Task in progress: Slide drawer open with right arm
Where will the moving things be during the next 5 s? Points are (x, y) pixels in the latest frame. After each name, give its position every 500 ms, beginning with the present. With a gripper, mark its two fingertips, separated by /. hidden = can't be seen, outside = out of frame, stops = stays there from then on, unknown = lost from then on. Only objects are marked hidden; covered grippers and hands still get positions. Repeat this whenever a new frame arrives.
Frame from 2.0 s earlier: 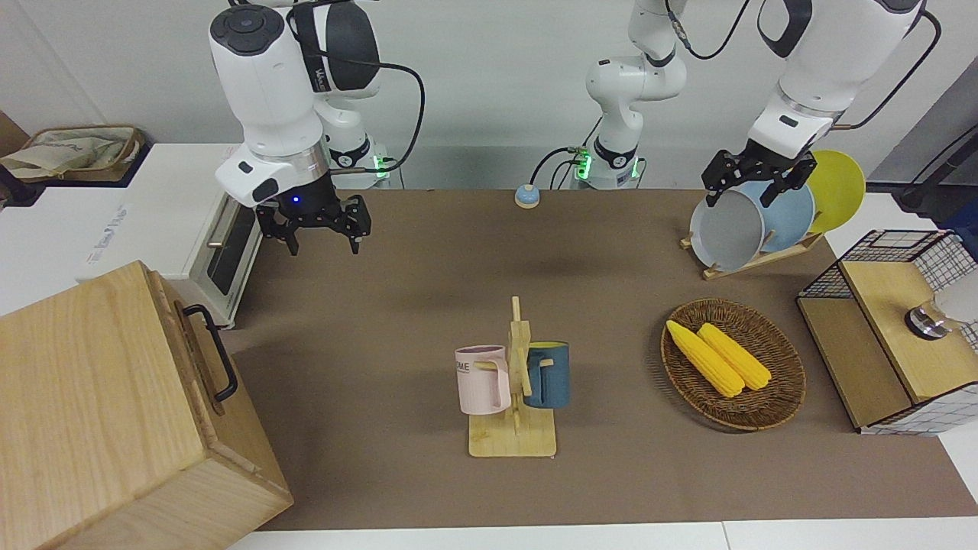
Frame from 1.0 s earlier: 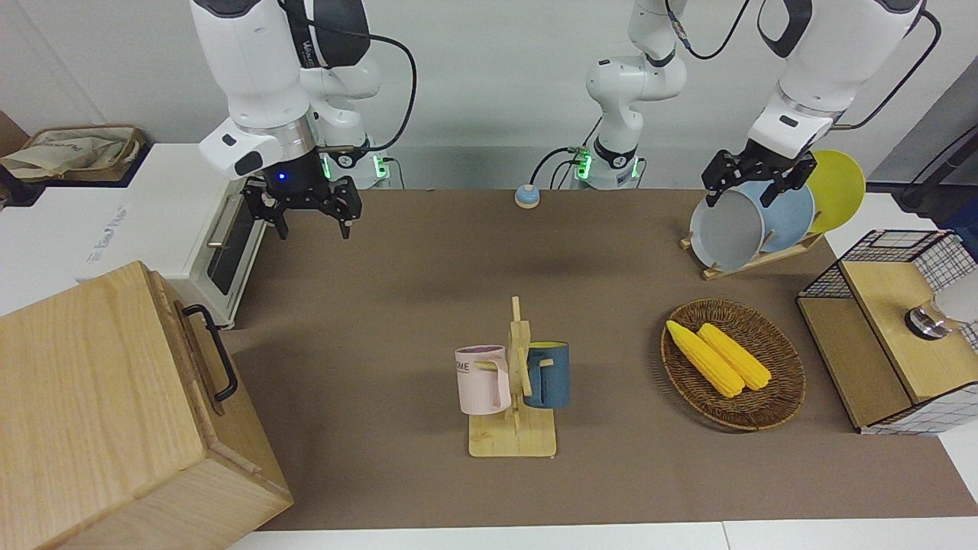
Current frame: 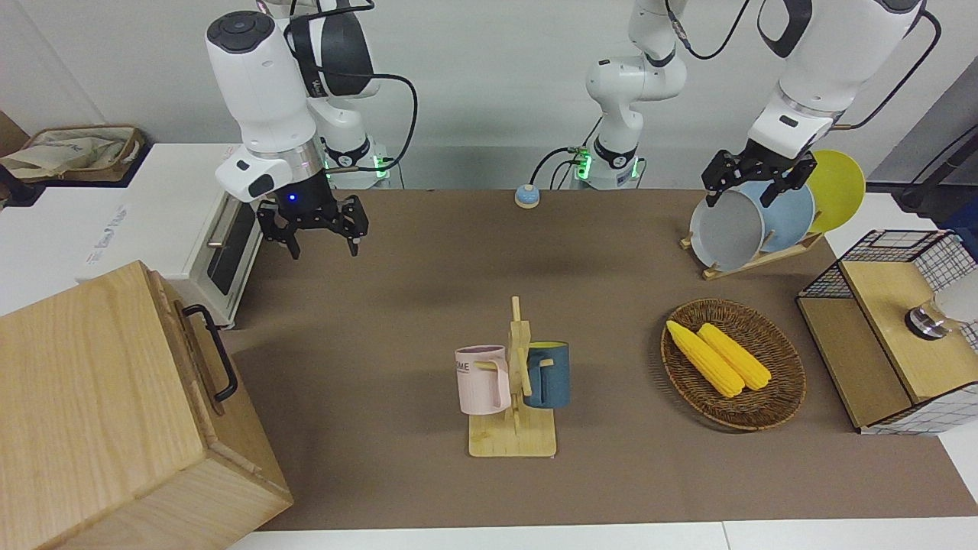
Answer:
wooden drawer with black handle: (110, 409) (110, 409) (110, 409) (110, 409) (110, 409) (110, 409) (110, 409) (110, 409) (110, 409) (110, 409) (132, 401)
left gripper: (295, 258)/(355, 255) (273, 261)/(333, 267) (252, 263)/(311, 278) (244, 277)/(294, 291) (272, 283)/(304, 299) (253, 296)/(281, 317) (235, 310)/(263, 333) (216, 325)/(244, 349) (198, 337)/(229, 360) (197, 349)/(212, 361) (222, 342)/(229, 350)

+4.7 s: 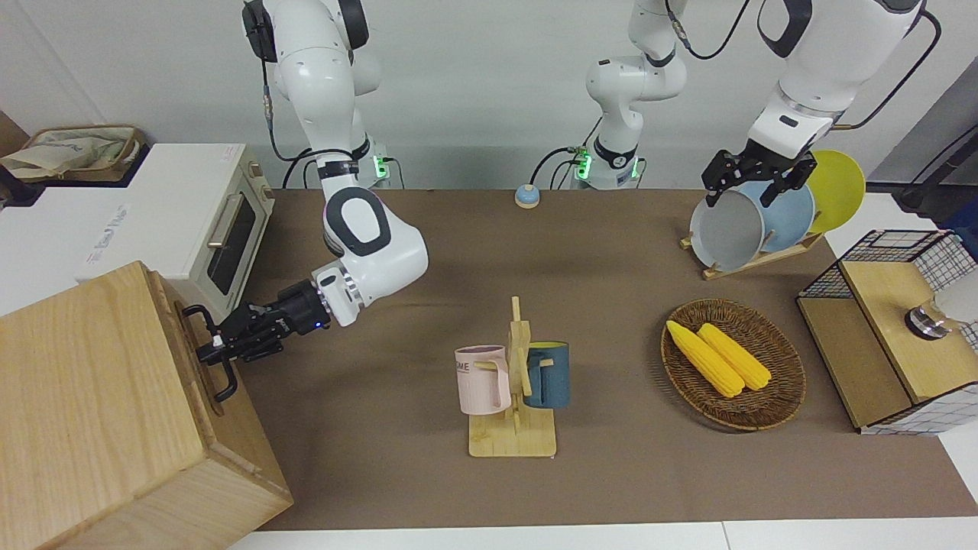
wooden drawer with black handle: (110, 409) (143, 396) (176, 383) (219, 364) (258, 345) (272, 338) stops
small green packet: hidden hidden (241, 333) (271, 319) (313, 300) (327, 292) stops
left gripper: (199, 353)/(206, 361) (233, 337)/(241, 345) (267, 321)/(275, 329) (311, 299)/(318, 307) (352, 279)/(360, 288) (367, 272)/(374, 281) (375, 256)/(389, 285) (387, 245)/(405, 277) (398, 232)/(427, 260) (379, 219)/(426, 239) (330, 216)/(388, 230)

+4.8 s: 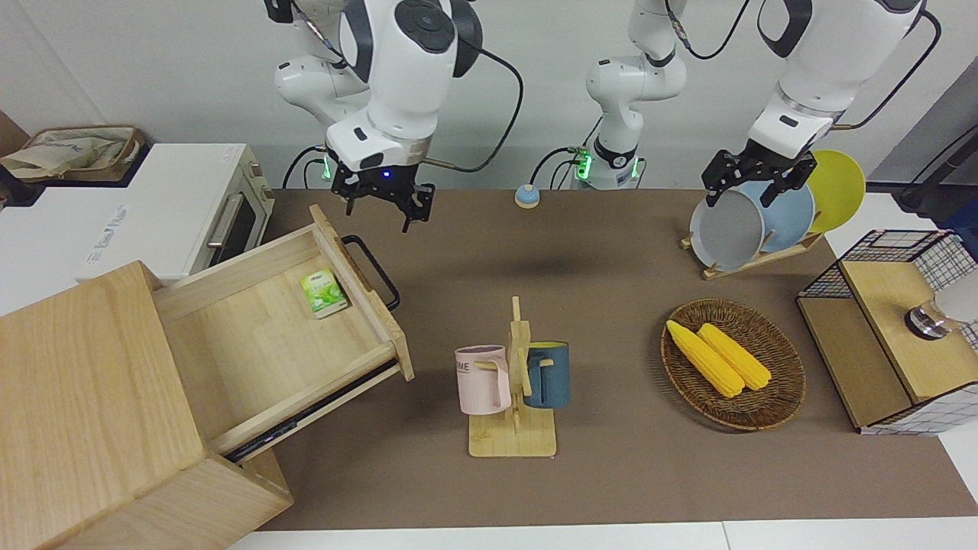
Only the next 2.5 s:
left gripper: (347, 214)/(405, 231) (304, 218)/(363, 230) (262, 223)/(321, 228) (236, 225)/(294, 227) stops

